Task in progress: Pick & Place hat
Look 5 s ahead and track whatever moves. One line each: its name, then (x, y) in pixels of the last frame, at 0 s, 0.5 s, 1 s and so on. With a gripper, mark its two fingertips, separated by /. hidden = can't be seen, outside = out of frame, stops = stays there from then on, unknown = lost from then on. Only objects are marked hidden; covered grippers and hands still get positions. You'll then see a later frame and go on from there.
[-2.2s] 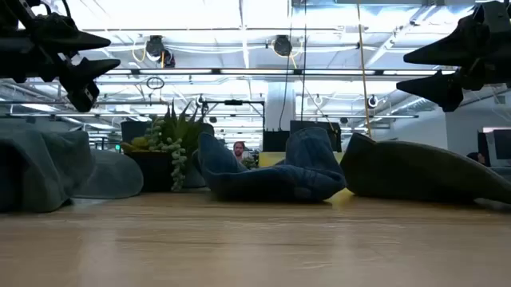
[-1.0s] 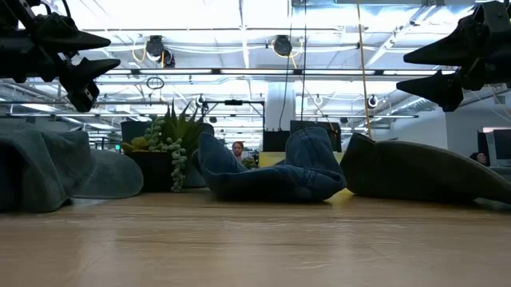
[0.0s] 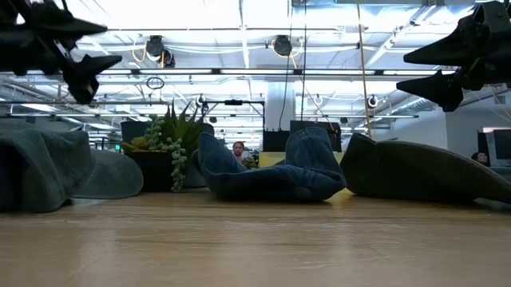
robot's left gripper: (123, 58)/(107, 29) (125, 12)/outside outside outside outside outside outside outside outside outside outside

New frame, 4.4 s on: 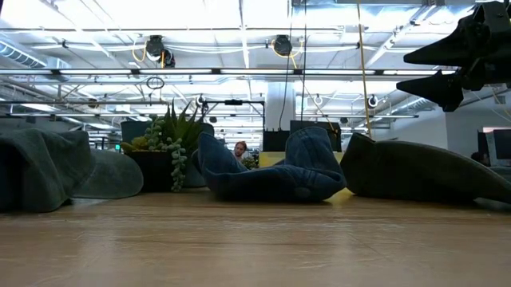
robot's left gripper: outside outside outside (226, 36)/(183, 35) (226, 81)/(177, 87) (217, 127)/(166, 137) (222, 148)/(175, 163) (230, 159)/(186, 176) (223, 161)/(188, 175) (209, 166)/(199, 170) (203, 168)/(202, 169)

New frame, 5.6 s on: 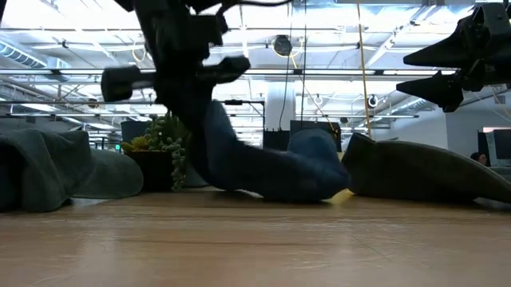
blue denim cap: (267, 160) (264, 100) (260, 38) (260, 7) (274, 2) (278, 2) (271, 1) (279, 1) (299, 1) stops
robot's left gripper: (209, 136)/(207, 137) (222, 70)/(221, 70) outside outside outside outside outside outside outside outside outside

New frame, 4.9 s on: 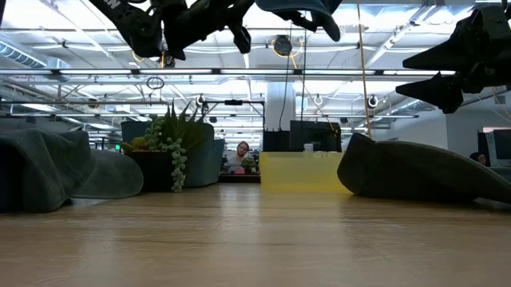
robot's right gripper: (398, 71)/(396, 95) (398, 71)/(396, 95) (399, 46)/(394, 76) outside/(401, 15) outside outside outside outside outside/(316, 13) outside/(310, 12) outside/(311, 19)

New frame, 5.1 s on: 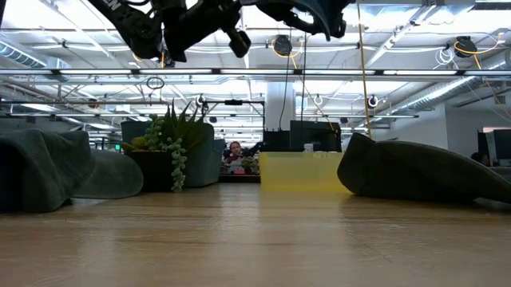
blue denim cap: (293, 2) (291, 2) (292, 2) (296, 4) (299, 6) (324, 18) (321, 23) (314, 45) (316, 84) (308, 114) (305, 134)
robot's left gripper: outside outside outside outside (256, 14)/outside outside outside outside stops
robot's right gripper: outside/(311, 11) outside outside outside outside outside outside (311, 4)/(311, 5) (311, 40)/(311, 41) (301, 67)/(301, 67) (294, 90)/(294, 90)

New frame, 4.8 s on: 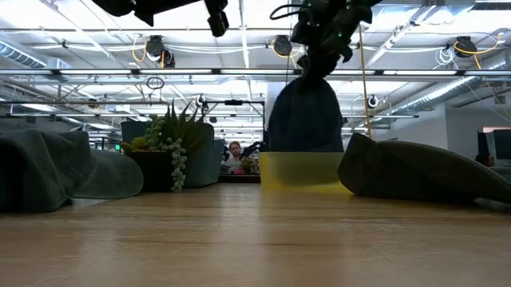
blue denim cap: (305, 130) (304, 143) (302, 151) (300, 155) (299, 156) (297, 151) (297, 151) (297, 151) (295, 155) (292, 160) (289, 164)
robot's right gripper: (300, 86)/(300, 86) (295, 110)/(294, 110) (288, 131)/(288, 130) (280, 144)/(280, 144) (285, 145)/(281, 140) (292, 132)/(286, 123) (311, 112)/(312, 110) (338, 133)/(338, 132) (324, 131)/(324, 131) (313, 155)/(313, 155) (315, 122)/(315, 121)

